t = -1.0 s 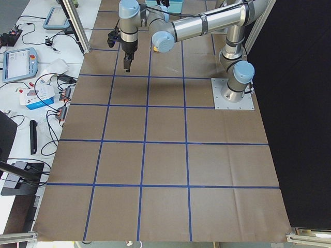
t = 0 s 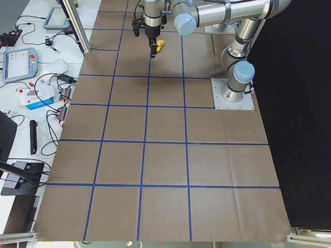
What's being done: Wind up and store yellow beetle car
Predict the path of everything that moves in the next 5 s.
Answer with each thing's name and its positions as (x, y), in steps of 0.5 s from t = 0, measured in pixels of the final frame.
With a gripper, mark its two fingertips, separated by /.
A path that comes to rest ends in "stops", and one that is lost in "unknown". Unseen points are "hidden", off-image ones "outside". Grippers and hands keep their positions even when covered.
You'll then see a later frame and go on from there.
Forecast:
robot's left gripper: (153, 57)/(151, 46) (156, 51)/(156, 40) stops
robot's right gripper: (163, 29)/(155, 24) (163, 36)/(154, 31) (165, 40)/(156, 36) (165, 43)/(157, 39) (164, 45)/(155, 40) (165, 46)/(156, 41) (165, 46)/(157, 42) (165, 47)/(157, 43) (164, 47)/(158, 44) (162, 45)/(157, 43) (163, 36)/(158, 33)

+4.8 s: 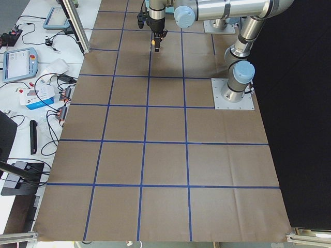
robot's right gripper: (162, 41)/(157, 38) (164, 32)/(159, 30) (163, 21)/(158, 19) (163, 3)/(158, 1) outside outside outside outside (167, 0)/outside outside outside

